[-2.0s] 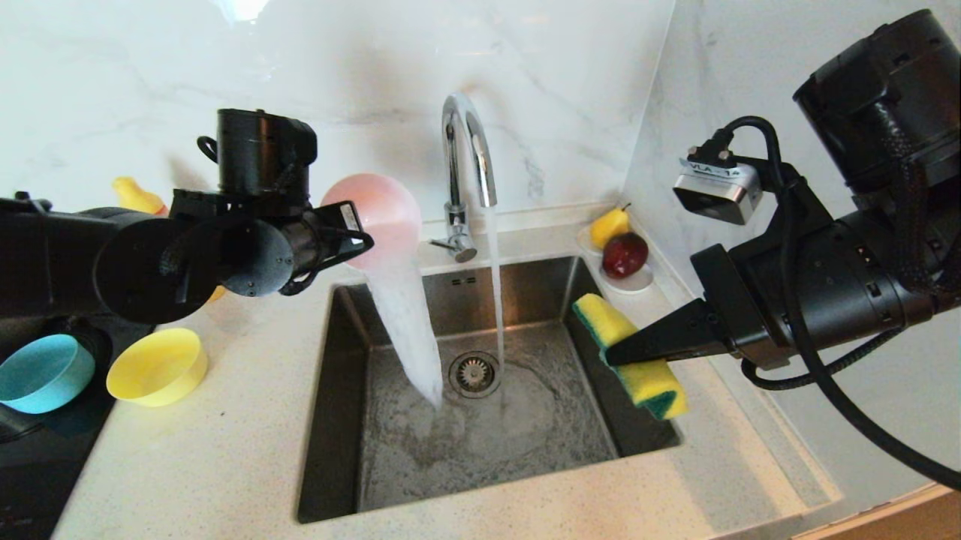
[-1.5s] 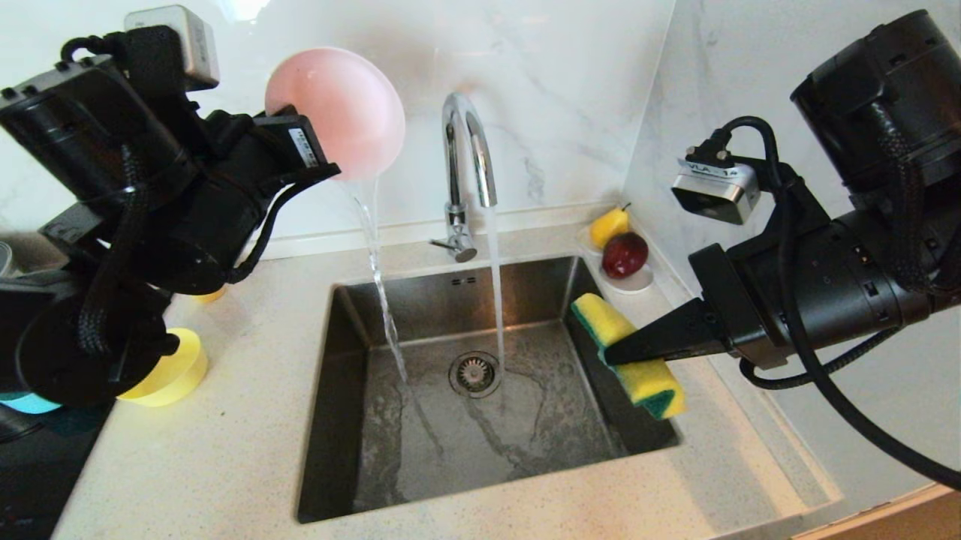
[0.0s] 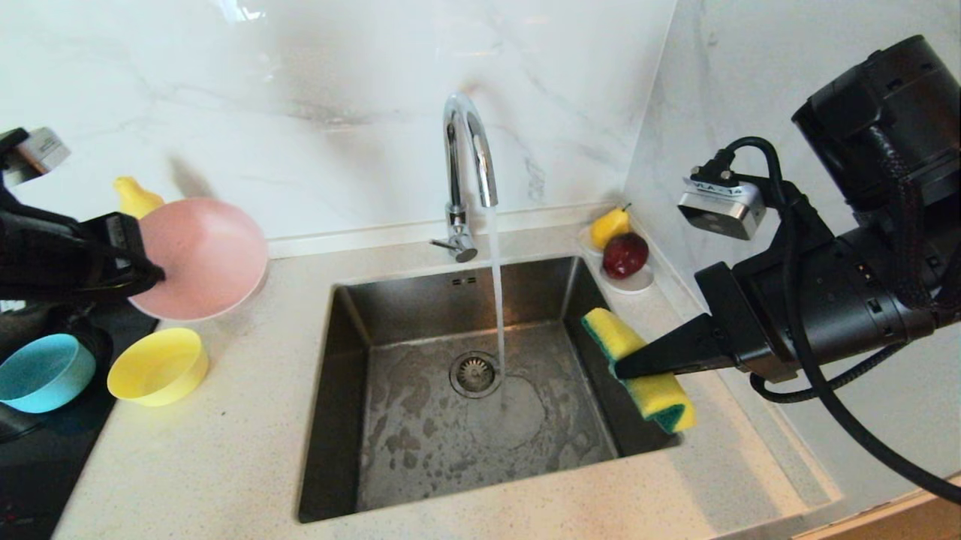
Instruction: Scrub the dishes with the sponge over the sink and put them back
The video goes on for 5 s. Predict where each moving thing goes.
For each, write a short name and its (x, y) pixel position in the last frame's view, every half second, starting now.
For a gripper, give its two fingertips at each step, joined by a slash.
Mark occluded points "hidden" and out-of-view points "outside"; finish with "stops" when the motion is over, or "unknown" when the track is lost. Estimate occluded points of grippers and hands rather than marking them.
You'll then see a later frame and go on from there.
pink bowl: (195, 260) (130, 348) (116, 407) (110, 447) (119, 467) stops
robot's left gripper: (160, 277)/(161, 277) (84, 393)/(85, 392) (67, 461)/(68, 460) (75, 493)/(76, 492) (83, 512)/(83, 511) (75, 523)/(94, 503) (32, 501)/(87, 442) (47, 314)/(49, 313) (221, 191)/(222, 191) (75, 176)/(77, 176) outside

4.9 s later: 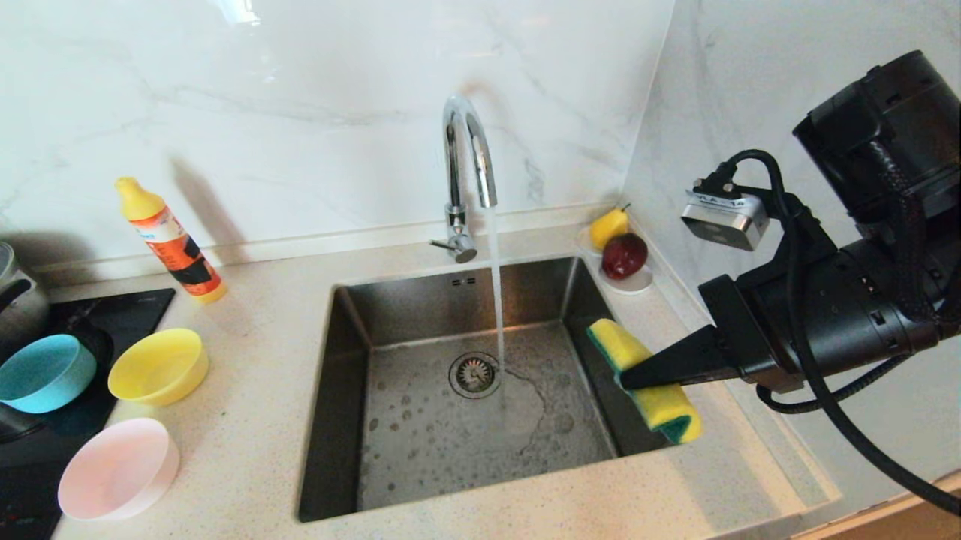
yellow and green sponge: (644, 381) (644, 381) (647, 378) (672, 383) (698, 386) (731, 418) (740, 437) (735, 449) (728, 450) (722, 445) (721, 432)
robot's right gripper: (622, 392)/(623, 392) (622, 393)/(623, 393) (623, 391)/(625, 391) (649, 394)/(651, 393) (679, 396)/(680, 395) (729, 425)/(731, 425) (739, 447)/(741, 446) (724, 464)/(726, 463) (726, 460)/(728, 459) (713, 454)/(714, 454) (710, 437)/(712, 437)

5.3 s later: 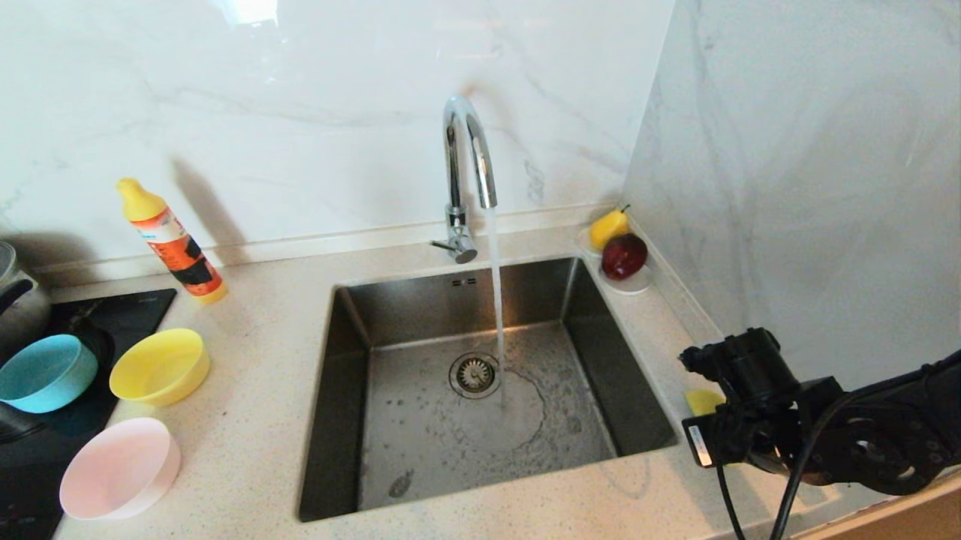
yellow and green sponge: (715, 426) (706, 417) (706, 413) (699, 411) (692, 410) stops
robot's right gripper: (704, 431)/(706, 430) (695, 421)/(697, 421) (697, 418)/(699, 417) (676, 419)/(716, 411) (666, 421)/(726, 409) (661, 414)/(728, 401) (660, 403)/(716, 391) (676, 393)/(678, 392) (725, 441)/(726, 439) (836, 536)/(836, 534) outside

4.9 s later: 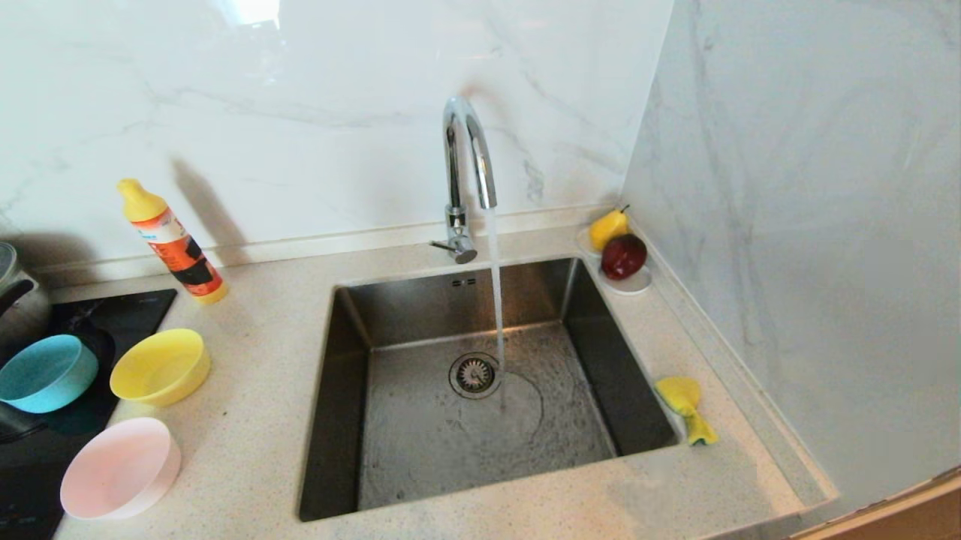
robot's left gripper: outside outside outside outside outside outside outside outside (266, 294)/(267, 294) (375, 319)/(375, 318) (407, 315)/(408, 315)

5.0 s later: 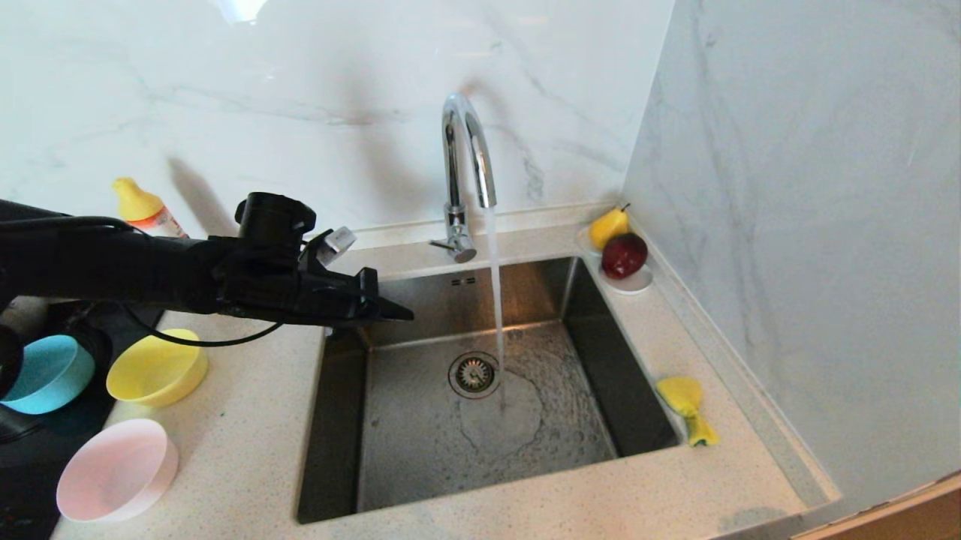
robot's left gripper: (407, 315)/(408, 315) (420, 279)/(421, 278) (429, 274)/(429, 273) (431, 254)/(432, 254) (434, 247)/(434, 247) (433, 241)/(433, 240) (429, 235)/(429, 234) (425, 239)/(426, 238) (382, 211)/(382, 211) (202, 166)/(203, 166) (9, 197)/(11, 197)

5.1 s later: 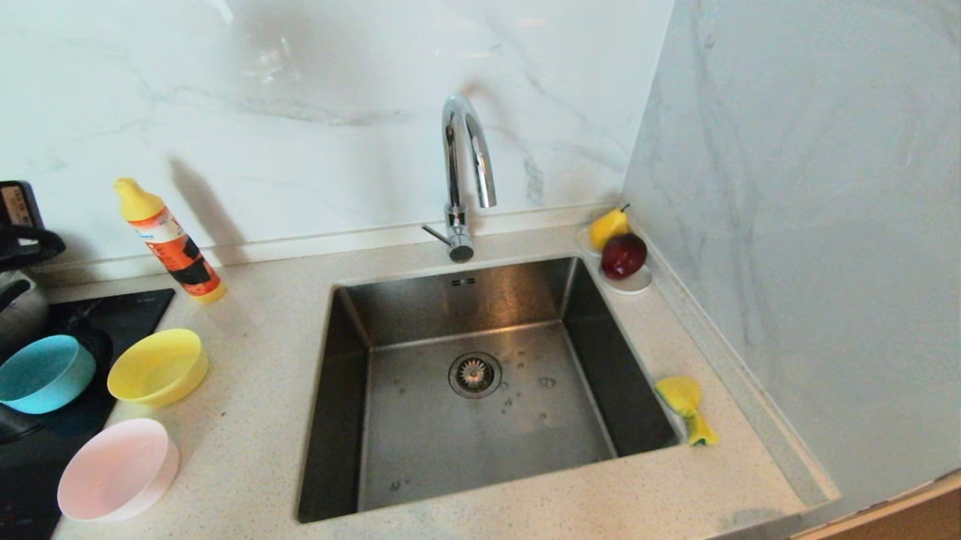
robot's left gripper: (0, 216)/(2, 216) outside (17, 394)/(19, 393) (53, 417)/(55, 416) (45, 434)/(84, 405) (63, 438)/(119, 388) (75, 436)/(132, 378) (81, 435)/(136, 374) (96, 422)/(148, 360) (123, 408)/(171, 349) (129, 405)/(174, 351)

